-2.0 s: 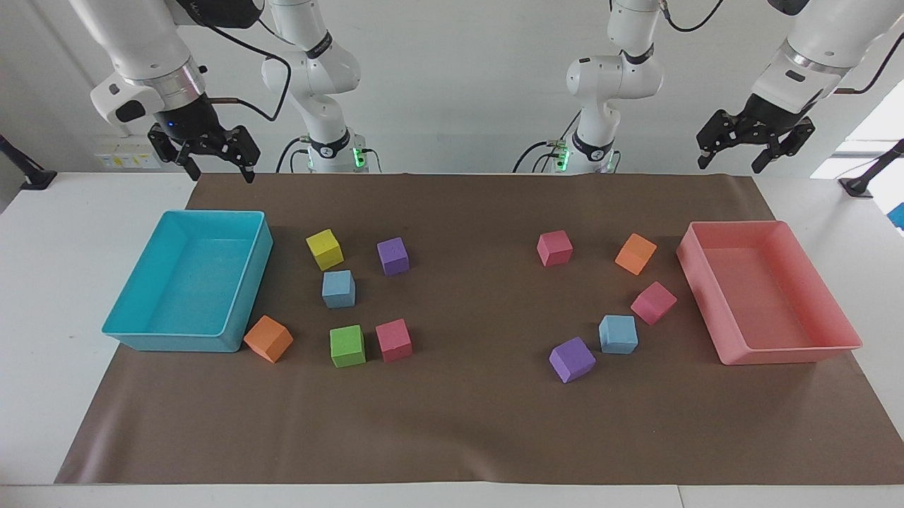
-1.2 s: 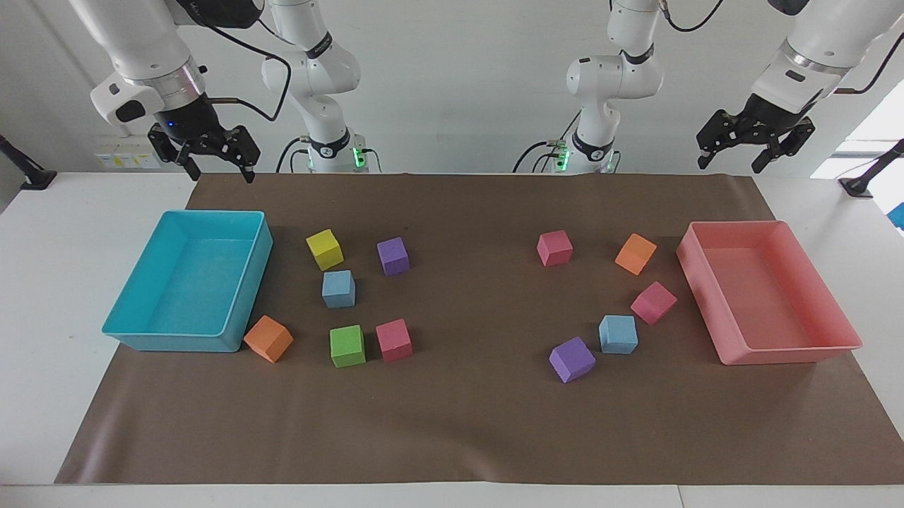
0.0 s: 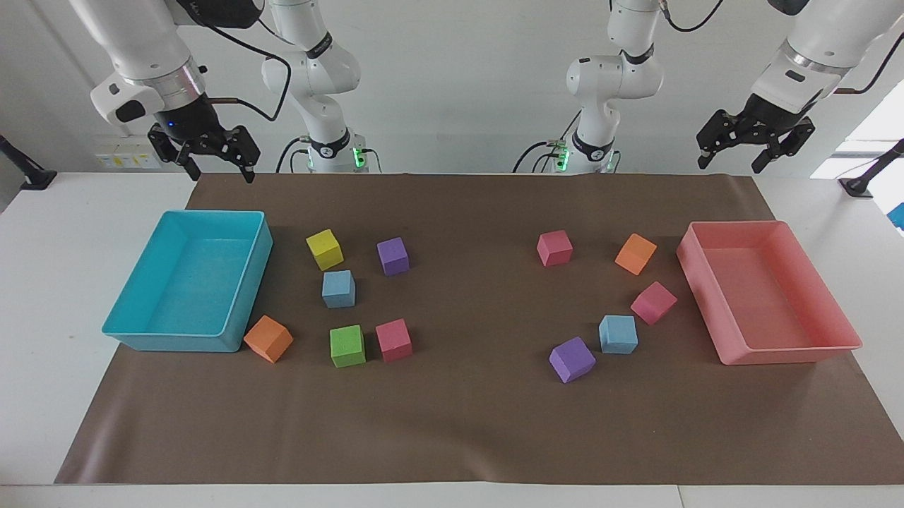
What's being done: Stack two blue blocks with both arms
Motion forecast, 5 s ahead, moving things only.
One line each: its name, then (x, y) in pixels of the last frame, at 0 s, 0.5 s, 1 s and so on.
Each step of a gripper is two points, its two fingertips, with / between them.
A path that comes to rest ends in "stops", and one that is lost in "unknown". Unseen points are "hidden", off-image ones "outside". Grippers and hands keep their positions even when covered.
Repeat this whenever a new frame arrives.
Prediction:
left gripper: (196, 179)/(251, 182) (196, 179)/(251, 182) (196, 179)/(251, 182) (196, 179)/(251, 182) (196, 179)/(251, 182) (199, 177)/(253, 180) (260, 244)/(312, 242) (302, 294)/(348, 286) (314, 299)/(355, 288) (319, 296)/(352, 289) (318, 290)/(352, 285)

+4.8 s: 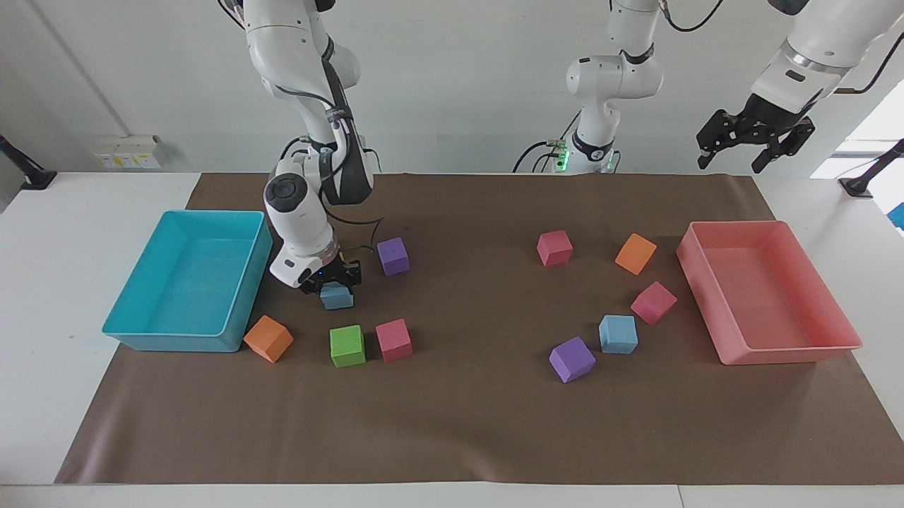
light blue block: (336, 291) (335, 280) (380, 279) (440, 291) (469, 295) stops
left gripper: (319, 295)/(352, 289) (317, 282)/(352, 278) (362, 279)/(397, 278) (423, 291)/(456, 289) (454, 294)/(485, 294) (454, 292)/(485, 292) (442, 290)/(483, 287) (393, 267)/(443, 265) (375, 273)/(417, 267) (387, 284)/(411, 275) (412, 287)/(419, 280)
right gripper: (701, 168)/(754, 172) (701, 168)/(754, 172) (701, 168)/(754, 172) (701, 168)/(754, 172) (701, 168)/(754, 172) (696, 168)/(750, 173) (695, 168)/(749, 174) (695, 168)/(749, 174) (695, 179)/(749, 184) (677, 212)/(732, 219) (643, 260)/(695, 266)

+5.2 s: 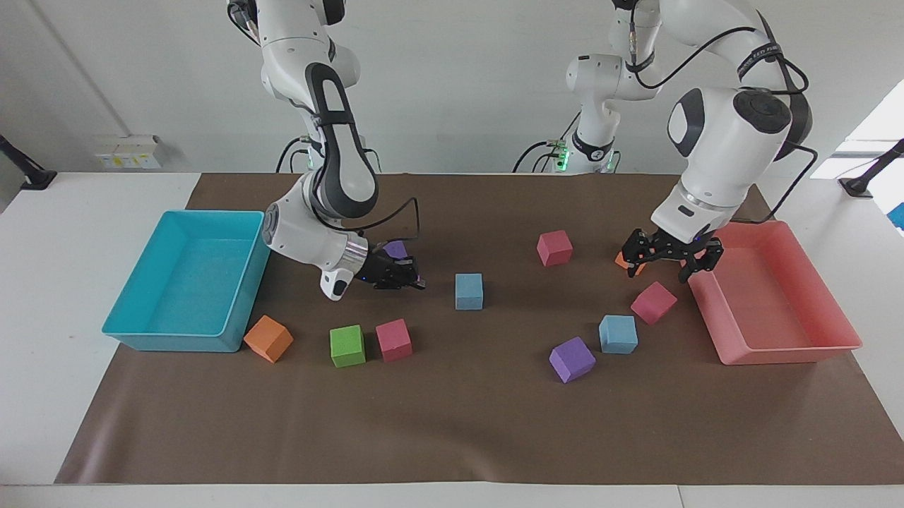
light blue block: (617, 334) (617, 334) (617, 334) (617, 334) (617, 334) (620, 329) (618, 309) (565, 286) (511, 273) (486, 272) (471, 271)
left gripper: (421, 289)/(424, 282) (427, 296)/(429, 289) (432, 298)/(432, 291) stops
right gripper: (630, 277)/(681, 282) (604, 311)/(653, 318) (600, 319)/(647, 326) (598, 327)/(643, 332) (596, 331)/(638, 334) (603, 328)/(638, 328) (602, 308)/(638, 305) (548, 284)/(584, 279) (495, 272)/(528, 266) (470, 269)/(502, 266) (456, 268)/(487, 267)

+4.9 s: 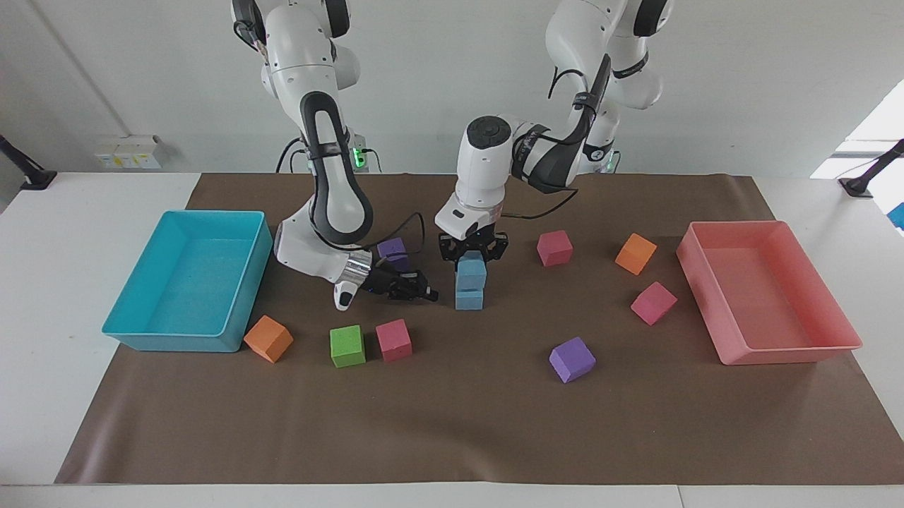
left gripper: (436, 301)/(436, 292) (436, 301)/(436, 292) (436, 301)/(436, 292) (436, 301)/(436, 292) (436, 301)/(436, 292) (435, 301)/(435, 292) (425, 299)/(427, 290) (388, 288)/(399, 282) (319, 260)/(360, 249) (241, 230)/(292, 224) (190, 185)/(245, 184)
right gripper: (456, 268)/(487, 267) (455, 270)/(486, 268) (454, 272)/(485, 271) (453, 274)/(484, 272) (453, 274)/(486, 273) (449, 277)/(492, 276) (459, 264)/(505, 263) (546, 236)/(596, 239) (649, 215)/(704, 219) (690, 203)/(745, 206) (721, 198)/(778, 203)

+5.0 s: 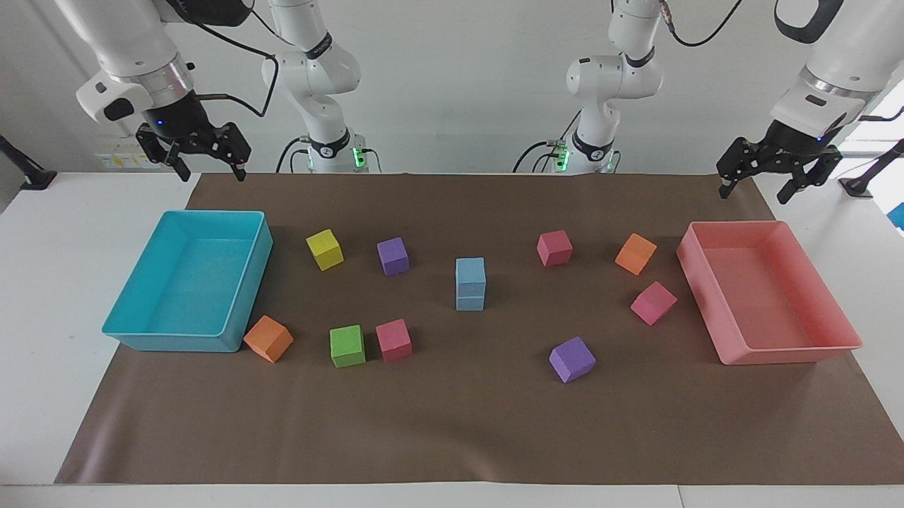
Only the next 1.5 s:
right gripper: (723, 198)/(781, 203) (718, 192)/(775, 199) (704, 187)/(759, 195) (697, 185)/(751, 193)

